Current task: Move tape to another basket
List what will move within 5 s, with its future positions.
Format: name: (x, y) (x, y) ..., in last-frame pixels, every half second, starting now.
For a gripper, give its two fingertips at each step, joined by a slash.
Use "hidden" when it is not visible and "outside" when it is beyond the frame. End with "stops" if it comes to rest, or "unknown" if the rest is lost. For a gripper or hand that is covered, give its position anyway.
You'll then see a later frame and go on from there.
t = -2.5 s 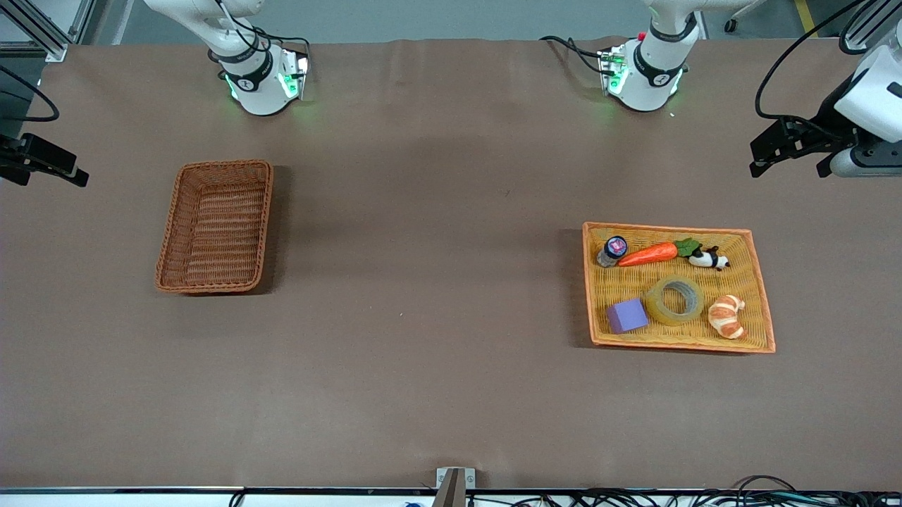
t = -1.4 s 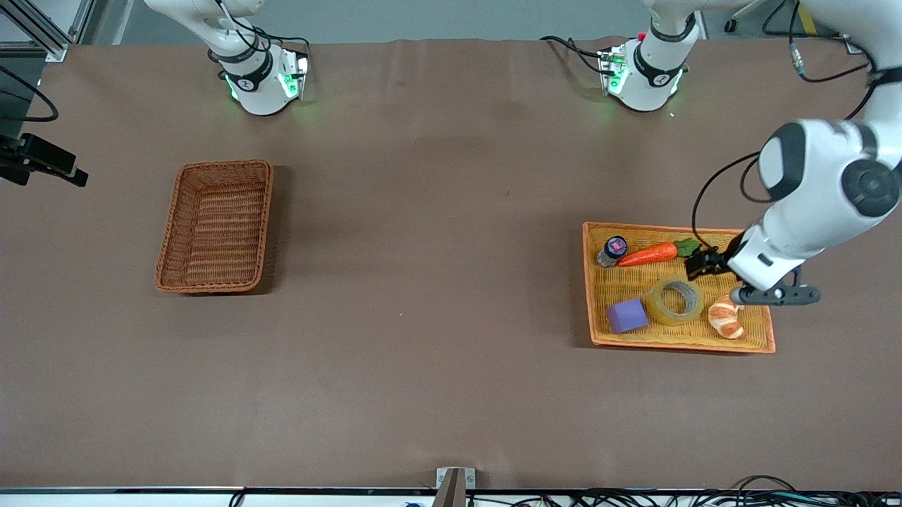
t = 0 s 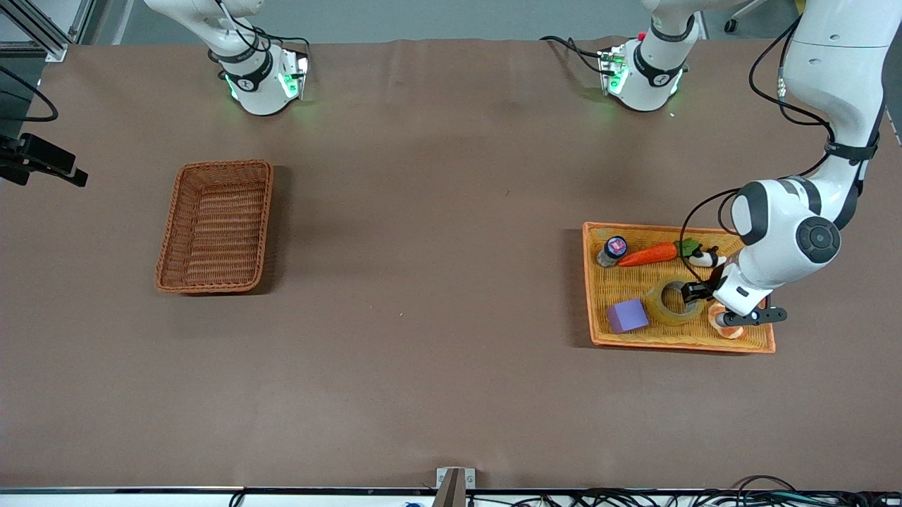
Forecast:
yellow tape roll: (675, 300) (670, 287) (622, 275) (493, 265) (432, 261) (422, 261) stops
robot's left gripper: (687, 300)/(708, 298) (706, 299)/(715, 299) (645, 275)/(655, 275) (503, 256)/(512, 254) (437, 254)/(445, 252) (431, 264)/(448, 260) (500, 298)/(544, 286) (667, 291)/(719, 272) (737, 265)/(796, 254) (754, 233)/(820, 232) (778, 183)/(847, 183)
robot's right gripper: (30, 180)/(84, 181) (30, 180)/(84, 181) (29, 180)/(84, 181) (29, 180)/(83, 181) (28, 180)/(83, 181) (29, 180)/(83, 182) (117, 208)/(169, 205) (298, 243)/(343, 240) (376, 253)/(415, 252) (387, 261)/(424, 258) (389, 267)/(417, 265)

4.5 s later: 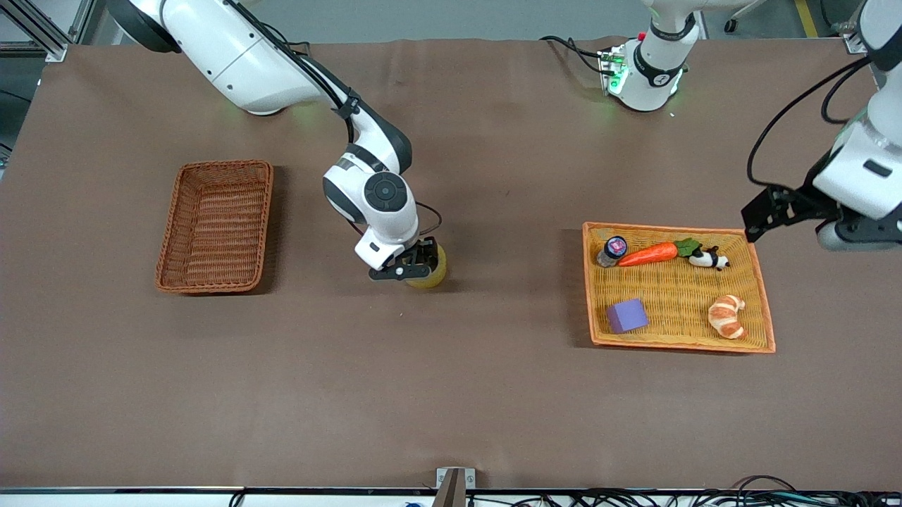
yellow tape roll: (423, 262) (423, 262) (420, 266) (356, 258) (233, 235) (196, 224) (212, 220) (226, 224) stops
robot's left gripper: (753, 235)/(819, 234) (778, 183)/(847, 183) stops
robot's right gripper: (387, 261)/(424, 258) (389, 267)/(418, 265) (398, 270)/(406, 270) (326, 257)/(336, 259) (202, 238)/(214, 238) (166, 229)/(177, 228) (186, 227)/(195, 226) (201, 232)/(210, 231) (174, 234)/(207, 230) (84, 222)/(135, 222) (11, 184)/(69, 188)

